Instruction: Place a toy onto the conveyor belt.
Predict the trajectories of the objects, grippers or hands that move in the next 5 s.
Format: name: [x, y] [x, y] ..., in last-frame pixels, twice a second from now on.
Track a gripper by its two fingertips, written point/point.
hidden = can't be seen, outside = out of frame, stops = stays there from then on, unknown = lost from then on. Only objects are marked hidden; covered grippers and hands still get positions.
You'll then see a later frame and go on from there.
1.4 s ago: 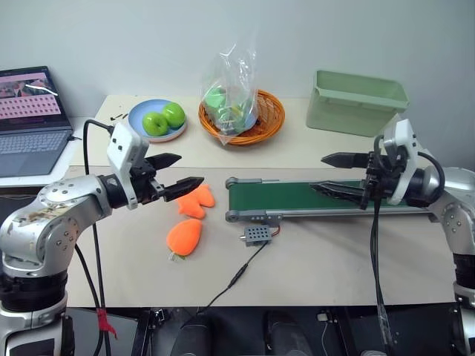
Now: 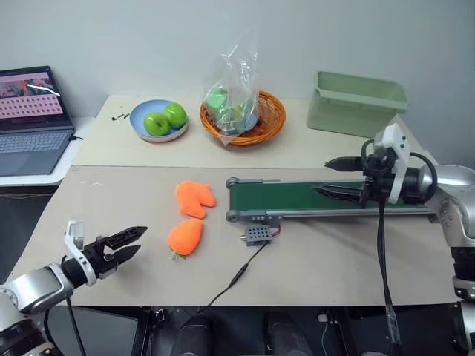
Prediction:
orange carrot plush toy: [185, 237] [187, 237] [190, 236] [190, 215] [190, 179] [197, 123] [236, 144] [251, 170] [254, 177] [256, 186] [270, 183]
left gripper: [141, 245]/[148, 228] [166, 244]/[172, 226] [180, 237]/[188, 220] [184, 216]/[191, 203] [186, 185]/[191, 176] [196, 133]/[200, 126] [228, 148]/[231, 142] [246, 170]/[249, 166] [251, 178]/[255, 173] [253, 185]/[256, 181] [266, 166]/[264, 192]
right gripper: [324, 165]/[311, 187] [325, 163]/[313, 187] [331, 163]/[317, 186] [332, 162]/[317, 185] [332, 161]/[318, 184] [332, 161]/[317, 184] [335, 162]/[320, 185] [339, 162]/[322, 186] [344, 162]/[326, 186] [348, 162]/[328, 186] [349, 164]/[331, 189]

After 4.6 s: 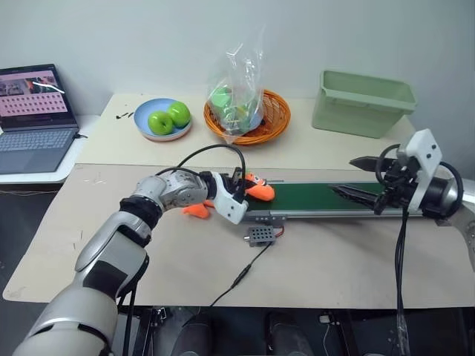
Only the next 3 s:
orange carrot plush toy: [256, 188] [273, 182] [305, 197] [344, 193] [382, 191] [423, 192] [450, 197]
left gripper: [253, 187]/[257, 183] [269, 160]/[266, 194] [263, 145]/[278, 171] [235, 179]/[243, 205] [208, 180]/[219, 207] [194, 165]/[210, 191] [195, 159]/[212, 185]
right gripper: [349, 162]/[329, 186] [349, 165]/[331, 189] [348, 162]/[331, 187] [350, 167]/[333, 193] [348, 160]/[333, 188] [337, 156]/[324, 184] [332, 155]/[321, 182]

